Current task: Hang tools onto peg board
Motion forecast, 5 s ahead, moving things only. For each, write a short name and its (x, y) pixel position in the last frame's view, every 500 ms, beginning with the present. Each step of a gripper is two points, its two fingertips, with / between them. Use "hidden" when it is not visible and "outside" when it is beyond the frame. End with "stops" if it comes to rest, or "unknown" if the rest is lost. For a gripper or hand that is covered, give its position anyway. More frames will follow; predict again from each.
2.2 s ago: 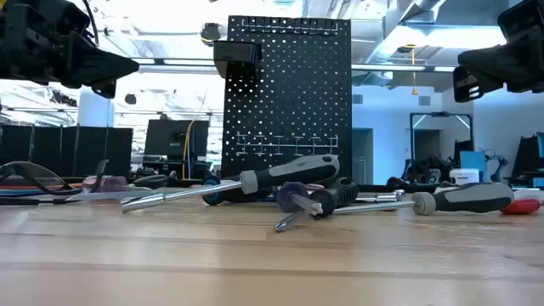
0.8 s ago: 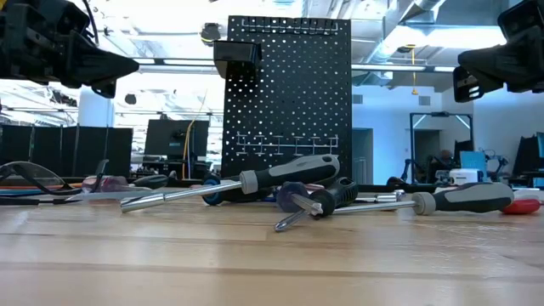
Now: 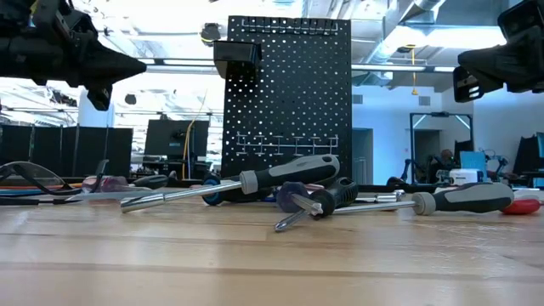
blue and black screwdriver: (248, 193) (248, 193) (248, 193) (250, 193) (256, 194) (262, 194) (267, 195) (273, 197) stops
red and clear Craftsman screwdriver: (313, 190) (313, 190) (313, 190) (315, 190) (320, 190) (327, 191) (336, 192) (345, 194) (350, 195) stops
black-framed safety glasses: (48, 178) (48, 178) (48, 178) (48, 179) (48, 180) (46, 181) (40, 181) (35, 182) stops
robot's left gripper: (144, 76)/(144, 76) (160, 97)/(160, 97) (175, 108)/(175, 108) (175, 167)/(183, 156) (173, 199)/(180, 195) (186, 191)/(186, 191) (246, 114)/(247, 113) (235, 132)/(235, 131) (207, 173)/(215, 165) (202, 207)/(208, 206) (200, 232)/(203, 236)

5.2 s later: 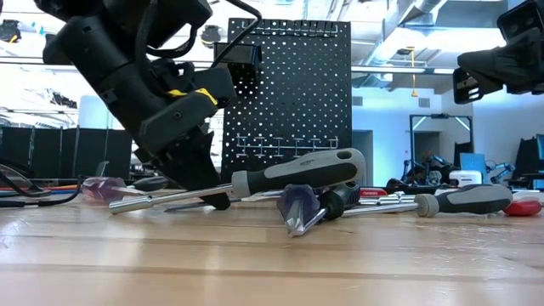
blue and black screwdriver: (276, 197) (287, 138) (299, 78) (308, 31) hidden hidden hidden hidden (258, 10) (255, 12) (255, 14)
purple-handled Phillips screwdriver: (298, 208) (292, 209) (286, 209) (281, 209) stops
black ribbed screwdriver: (328, 207) (349, 210) (370, 212) (387, 214) stops
red and clear Craftsman screwdriver: (350, 195) (354, 196) (358, 196) stops
robot's left gripper: (199, 234)/(200, 235) (217, 191)/(217, 192) (265, 109)/(265, 109) (276, 42)/(277, 42) (275, 12)/(275, 12) outside (254, 13)/(254, 13) (246, 19)/(246, 19) (242, 34)/(244, 33) (240, 36)/(249, 33) (238, 18)/(253, 13)

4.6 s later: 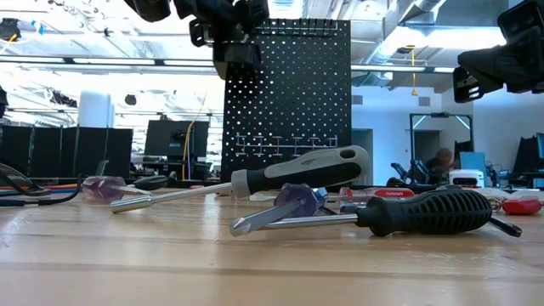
robot's left gripper: (241, 33)/(251, 30) (236, 12)/(252, 6) outside outside outside/(265, 1) (250, 9)/(265, 8) (255, 1)/outside outside outside outside outside

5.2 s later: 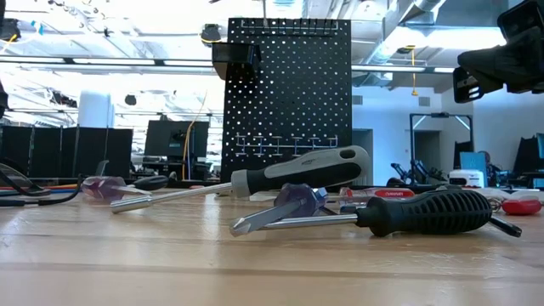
blue and black screwdriver: (264, 11) (265, 17) (266, 21) (266, 26) stops
robot's left gripper: outside outside outside outside outside outside (219, 61)/(224, 61) (167, 142)/(174, 144) (173, 174)/(175, 175) (171, 203)/(171, 204) (190, 185)/(190, 185)

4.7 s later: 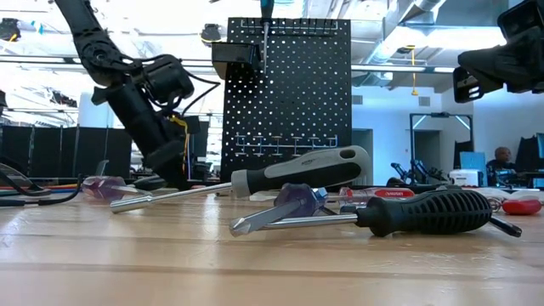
red T-handle hex key: (190, 189) (192, 173) (201, 147) (209, 120) (213, 100) (199, 107) (207, 112) (213, 113) (252, 100) (316, 89) (338, 111)
robot's left gripper: (174, 202)/(174, 202) (201, 168)/(201, 168) (222, 106)/(222, 106) (222, 94)/(222, 94) (223, 91)/(223, 91) (202, 103)/(202, 103) (204, 119)/(204, 119) (217, 109)/(217, 109) (215, 106)/(222, 113) (210, 93)/(224, 103) (207, 109)/(220, 119)
robot's right gripper: (463, 61)/(460, 62) (463, 61)/(460, 62) (463, 61)/(460, 62) outside (373, 28)/(372, 30) (265, 55)/(268, 71) (222, 100)/(232, 115) (218, 102)/(224, 112) (255, 107)/(257, 110) (335, 69)/(338, 70) (345, 108)/(347, 108)

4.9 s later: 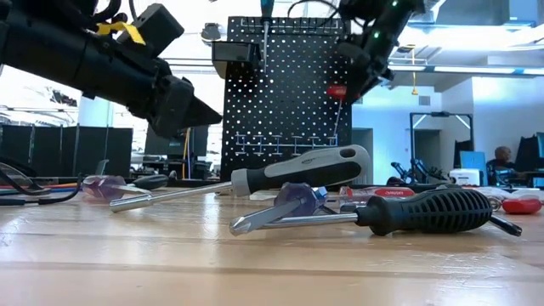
red T-handle hex key: (338, 106) (337, 130) (335, 141) stops
red T-handle hex key: (519, 206) (519, 206) (519, 206) (519, 206) (519, 206) (517, 206) (517, 200) (509, 150) (458, 76) (424, 31) (428, 32)
robot's left gripper: (207, 109)/(220, 119) (207, 109)/(220, 119) (206, 109)/(218, 119) (208, 109)/(218, 119) (213, 112)/(222, 121) (215, 114)/(223, 123) (215, 114)/(223, 124) (224, 119)/(227, 128) (299, 59)/(296, 74) (368, 43)/(377, 57) (375, 71)/(376, 76)
robot's right gripper: (346, 103)/(348, 104) (342, 132)/(344, 132) (355, 104)/(362, 106) (485, 111)/(477, 120) outside/(537, 186) outside/(518, 217) outside/(528, 210) (539, 157)/(522, 157) outside/(528, 3) outside (450, 6)/(423, 33)

